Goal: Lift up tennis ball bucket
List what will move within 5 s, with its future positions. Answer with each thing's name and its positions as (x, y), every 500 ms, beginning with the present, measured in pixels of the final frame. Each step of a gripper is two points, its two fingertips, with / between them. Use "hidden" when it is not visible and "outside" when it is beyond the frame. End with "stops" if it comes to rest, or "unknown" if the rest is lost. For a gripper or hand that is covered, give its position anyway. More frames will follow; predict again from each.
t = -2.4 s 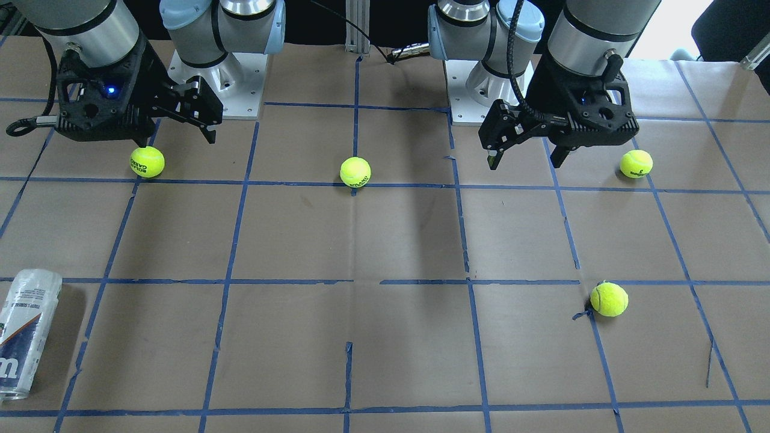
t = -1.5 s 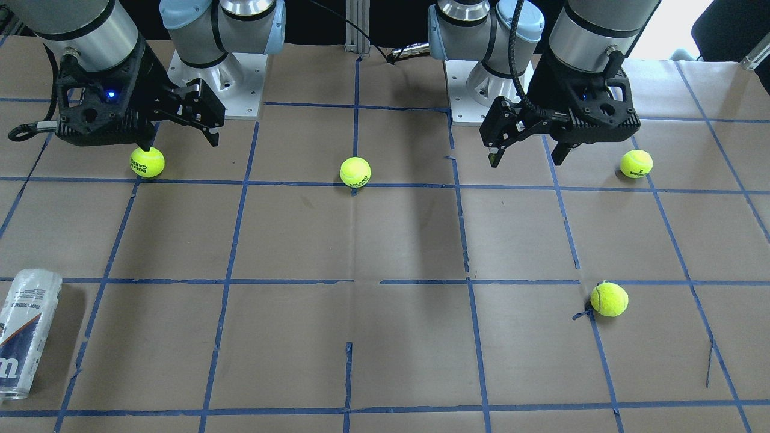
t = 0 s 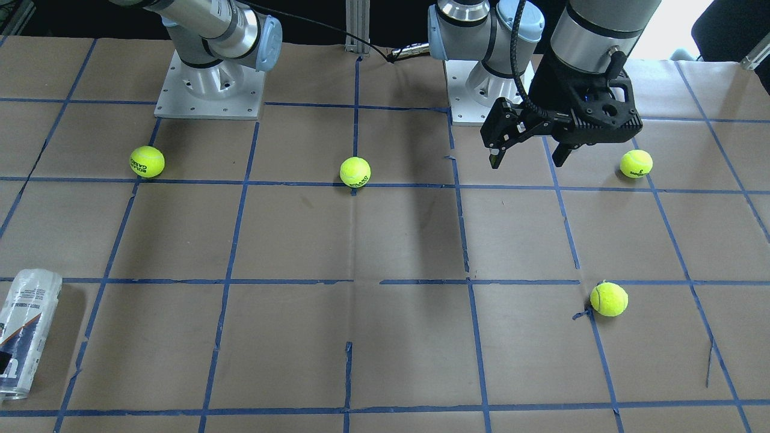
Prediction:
clear tennis ball can: (25, 333) (25, 333) (25, 333) (26, 333) (37, 334) (62, 338) (98, 339) (198, 324) (289, 310) (332, 293) (374, 276)
robot's right gripper: outside (9, 377)/outside (31, 377)/outside (31, 374)/outside (29, 375)/outside (20, 382)/outside (120, 362)/(84, 377) (253, 326)/(231, 354) (336, 294)/(330, 322) (375, 274)/(375, 302) (409, 250)/(412, 281)

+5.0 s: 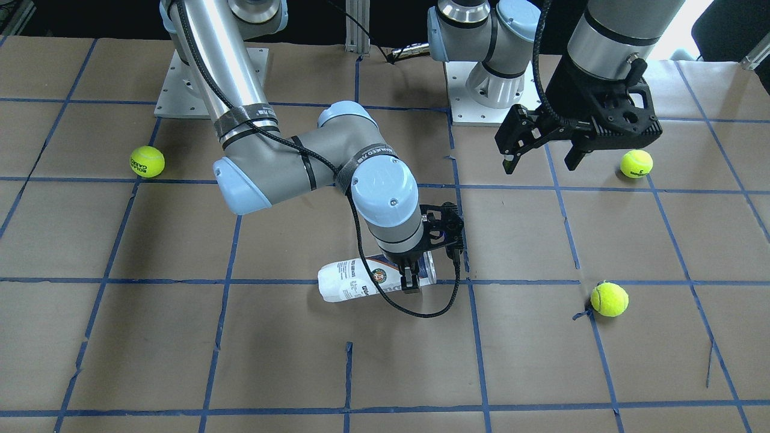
clear tennis ball can: (377, 275) (379, 273) (380, 271) (380, 271) (380, 271) (380, 271) (380, 271) (376, 271) (378, 270) (387, 267) (406, 298)
robot's left gripper: (566, 166)/(509, 170) (566, 167)/(509, 170) (565, 167)/(508, 169) (533, 166)/(478, 164) (488, 206)/(442, 202) (463, 254)/(422, 248) (437, 264)/(402, 257) (424, 266)/(396, 260) (405, 265)/(399, 265) (396, 259)/(395, 259) (413, 265)/(411, 266)
robot's right gripper: (409, 249)/(413, 280) (402, 243)/(403, 287) (337, 263)/(324, 311) (238, 223)/(206, 270) (191, 154)/(133, 181) (214, 140)/(154, 148) (198, 141)/(131, 145) (186, 146)/(117, 142) (198, 150)/(133, 145) (204, 154)/(141, 149) (202, 153)/(139, 148)

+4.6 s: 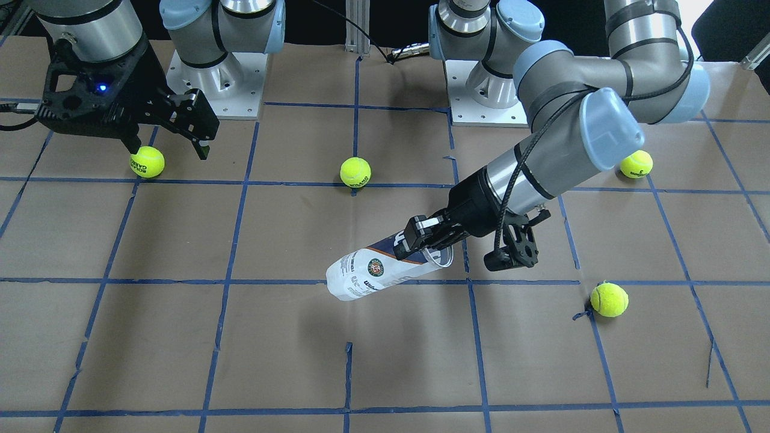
clear tennis ball can: (389, 266) (412, 307) (428, 337) (431, 341) (433, 346) stops
robot's left gripper: (397, 256)/(396, 256) (412, 273)/(410, 273) (414, 323)/(410, 323) (409, 340)/(406, 340) (417, 336)/(391, 330) (473, 267)/(408, 256) (542, 172)/(481, 169) (557, 160)/(499, 161) (558, 161)/(500, 162) (560, 165)/(501, 165) (562, 172)/(503, 172)

